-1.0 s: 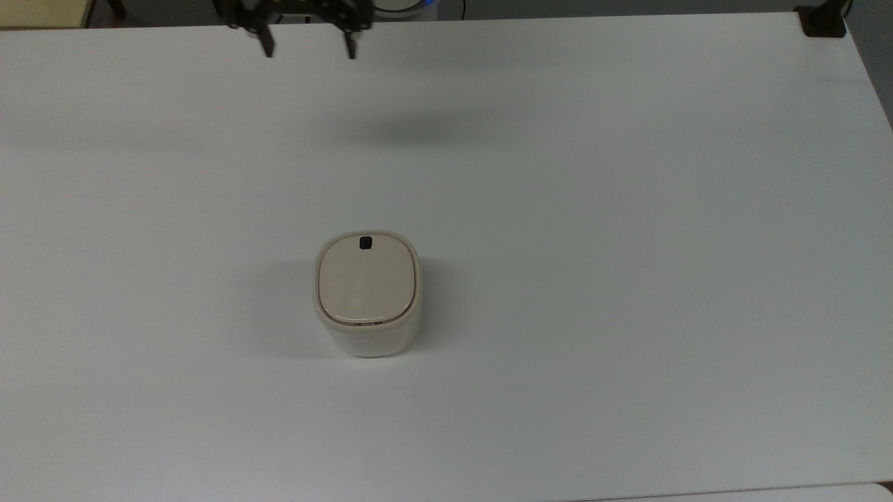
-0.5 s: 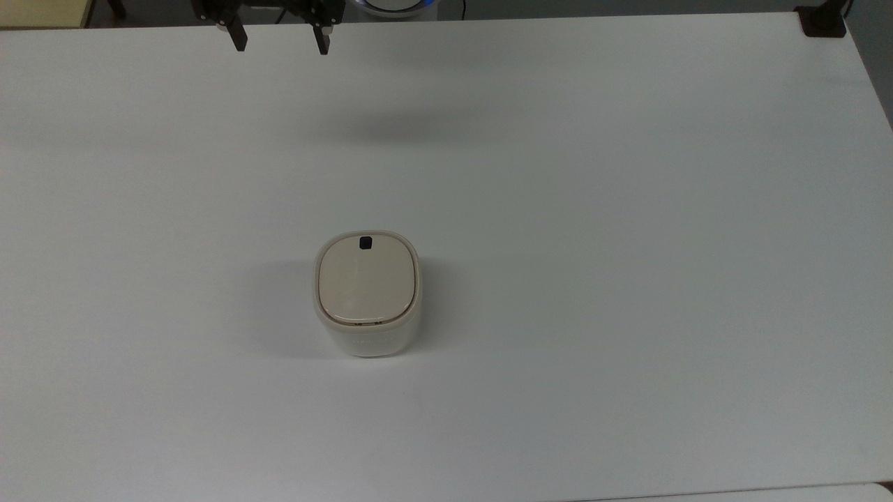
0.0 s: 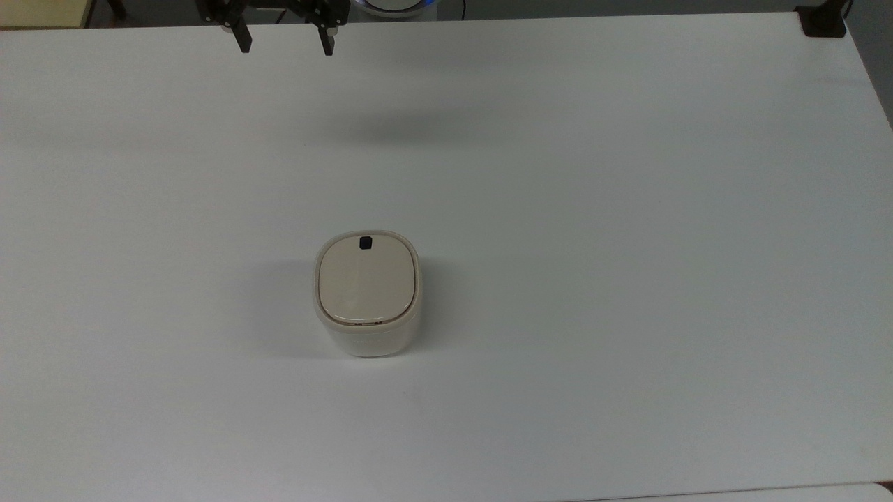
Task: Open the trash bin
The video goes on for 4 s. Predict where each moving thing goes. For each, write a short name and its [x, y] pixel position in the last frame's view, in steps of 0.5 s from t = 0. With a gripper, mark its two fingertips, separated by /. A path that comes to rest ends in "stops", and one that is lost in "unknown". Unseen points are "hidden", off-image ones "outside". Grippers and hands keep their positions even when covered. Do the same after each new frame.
gripper: [255, 51]/[329, 54] [259, 54]/[334, 57] [263, 53]/[337, 55] [273, 72]/[330, 74] [336, 182]/[353, 182] [370, 248]/[384, 248] [375, 256]/[386, 255] [329, 139]/[371, 137] [289, 51]/[367, 50]

